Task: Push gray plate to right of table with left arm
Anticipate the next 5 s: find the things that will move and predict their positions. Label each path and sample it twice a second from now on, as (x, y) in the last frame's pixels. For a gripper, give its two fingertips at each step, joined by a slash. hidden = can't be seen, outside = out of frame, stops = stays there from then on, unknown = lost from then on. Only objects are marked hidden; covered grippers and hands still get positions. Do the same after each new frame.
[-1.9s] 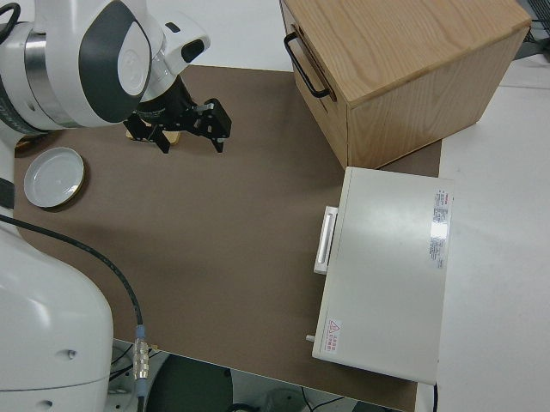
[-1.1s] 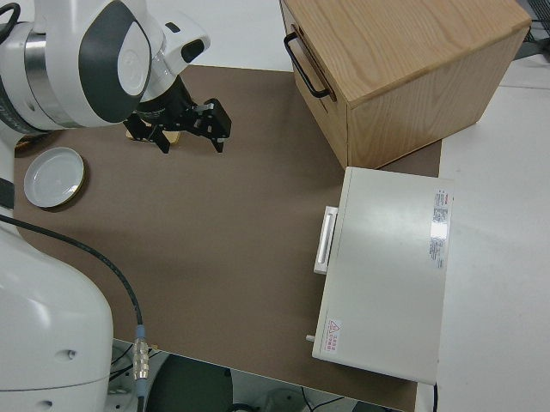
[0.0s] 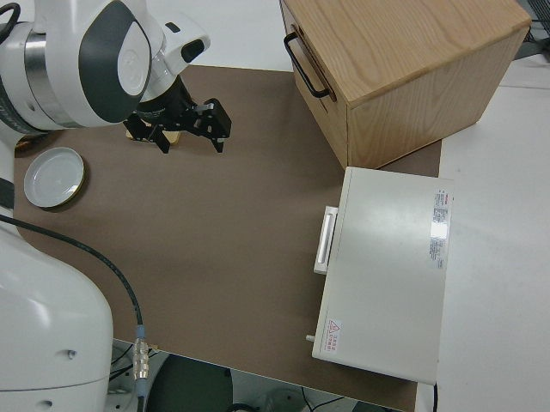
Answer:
gray plate: (54, 177) (54, 177) (54, 177) (54, 177) (54, 177) (54, 177) (54, 177) (54, 177) (57, 179) (74, 186) (91, 193)
left gripper: outside outside outside (29, 192)/(4, 204) (33, 189)/(7, 202) (36, 191)/(14, 203) (39, 195)/(23, 205) (39, 197)/(30, 205) (39, 198)/(37, 201) (56, 206)/(54, 209) (73, 213)/(70, 216)

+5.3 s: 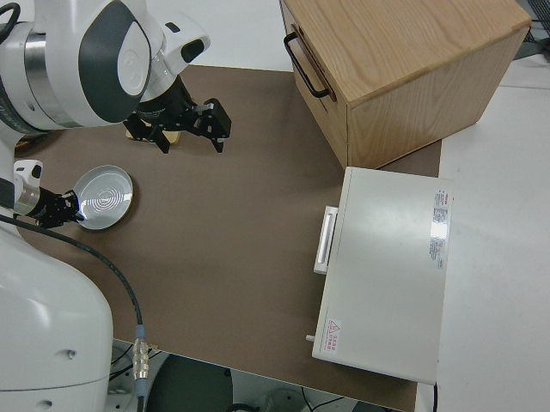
gray plate: (102, 197) (132, 206) (161, 214) (190, 222) (197, 225) (205, 229) stops
left gripper: (84, 218)/(82, 221) (114, 227)/(111, 231) (143, 237)/(140, 240) (171, 246)/(168, 249) (179, 249)/(175, 255) (186, 253)/(182, 260) (185, 241)/(171, 252) (180, 221)/(152, 238) (150, 199)/(113, 211) (108, 179)/(70, 181) outside

